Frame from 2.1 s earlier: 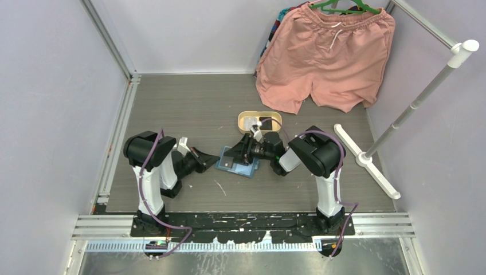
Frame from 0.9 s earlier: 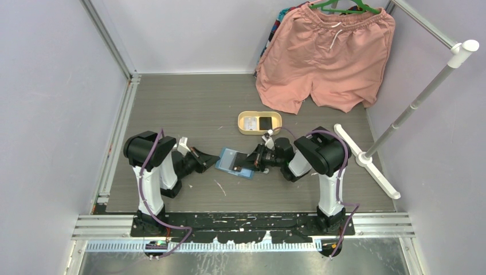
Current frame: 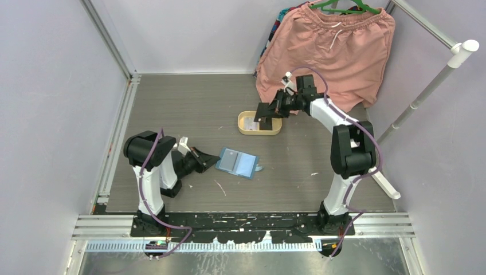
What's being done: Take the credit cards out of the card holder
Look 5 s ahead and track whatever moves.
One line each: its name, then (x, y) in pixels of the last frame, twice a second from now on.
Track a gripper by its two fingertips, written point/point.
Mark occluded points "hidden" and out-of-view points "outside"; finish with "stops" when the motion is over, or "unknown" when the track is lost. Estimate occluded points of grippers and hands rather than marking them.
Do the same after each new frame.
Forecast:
black credit card: (262, 112) (267, 120) (266, 122) (266, 123) hidden hidden hidden (269, 122) stops
robot's right gripper: (261, 116)/(262, 116) (268, 121)/(268, 121) (269, 125)/(269, 125) (271, 124)/(274, 125) (276, 115)/(283, 117) (237, 129)/(252, 127) (226, 152)/(243, 149) (217, 151)/(234, 147) (217, 153)/(233, 148) (219, 154)/(235, 148) (225, 156)/(241, 149)

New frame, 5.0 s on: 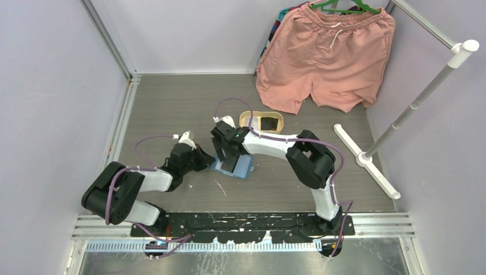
black credit card: (229, 163) (226, 161) (223, 160) (222, 160) (222, 160) (221, 159) (221, 159) (222, 159) (227, 159) (232, 150) (238, 139)
robot's right gripper: (225, 156)/(241, 149) (221, 148)/(242, 143) (218, 151)/(234, 156) (215, 151)/(229, 158) (217, 152)/(230, 160) (219, 150)/(228, 159) (218, 153)/(225, 159) (217, 153)/(223, 159) (224, 155)/(230, 160) (234, 160)/(234, 160) (239, 154)/(239, 154)

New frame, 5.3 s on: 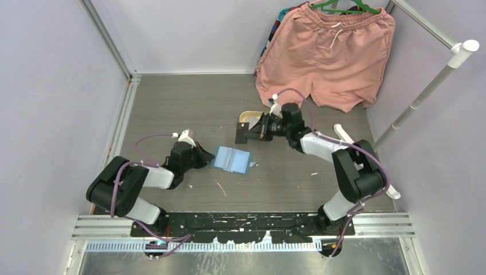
black credit card: (241, 133) (258, 117) (267, 113) (268, 119) (270, 124) stops
robot's right gripper: (245, 135)/(245, 135) (265, 108)/(265, 108) (270, 117)/(270, 117) (271, 123)/(272, 123) (275, 127)/(276, 127) (277, 124)/(281, 126) (270, 116)/(280, 116) (226, 135)/(245, 133) (212, 139)/(231, 135) (215, 147)/(234, 143) (214, 151)/(232, 146)

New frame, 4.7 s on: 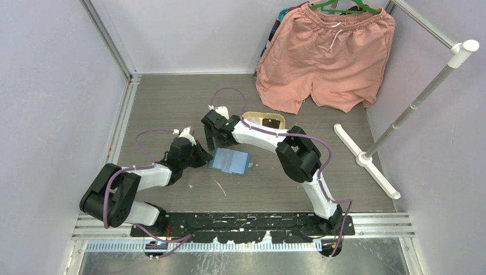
blue card holder: (230, 162) (229, 162) (229, 163) (229, 174) (231, 178) (231, 178) (232, 178) (231, 178) (231, 177) (237, 171) (242, 168)
silver card with black stripe: (222, 160) (222, 160) (222, 161) (224, 167) (227, 171) (226, 171) (227, 171) (226, 171) (227, 170) (229, 167) (234, 167)
robot's left gripper: (211, 157)/(212, 157) (211, 157)/(211, 157) (211, 158)/(211, 157) (209, 157)/(210, 157) (211, 157)/(215, 156) (217, 153)/(222, 153) (217, 161)/(221, 160) (217, 161)/(221, 161) (217, 162)/(221, 162) (220, 164)/(224, 163) (224, 168)/(227, 166)
robot's right gripper: (214, 148)/(233, 143) (214, 151)/(232, 146) (216, 152)/(234, 147) (223, 155)/(241, 149) (229, 157)/(248, 151) (237, 176)/(257, 175) (235, 190)/(249, 192) (234, 194)/(244, 196) (241, 199)/(242, 199) (256, 183)/(256, 183) (258, 162)/(258, 162)

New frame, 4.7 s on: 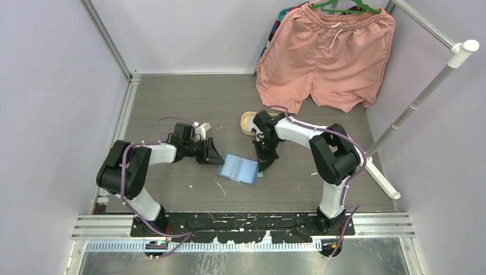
silver card with black stripe: (230, 166) (235, 168) stops
robot's left gripper: (221, 163)/(225, 162) (224, 169)/(228, 167) (230, 176)/(233, 175) (229, 173)/(230, 172) (229, 173)/(231, 172) (227, 173)/(229, 172) stops
robot's right gripper: (260, 171)/(260, 171) (259, 160)/(259, 160) (259, 161)/(259, 161) (256, 162)/(256, 162) (256, 162)/(256, 162) (256, 162)/(256, 162) (256, 162)/(256, 163) (256, 163)/(256, 163) (233, 165)/(245, 162) (236, 146)/(254, 143) (227, 163)/(243, 158)

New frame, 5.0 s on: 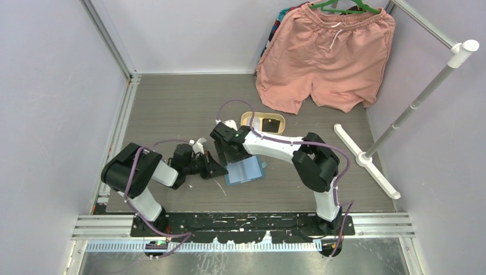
silver card with black stripe: (236, 172) (237, 172) (244, 172) (247, 169) (251, 167) stops
robot's right gripper: (227, 163)/(243, 158) (228, 165)/(244, 159) (237, 168)/(253, 161) (242, 167)/(259, 160) (242, 166)/(260, 159) (241, 171)/(257, 164) (242, 168)/(254, 165) (239, 168)/(254, 164) (239, 168)/(254, 164) (239, 166)/(256, 162) (242, 165)/(254, 162)

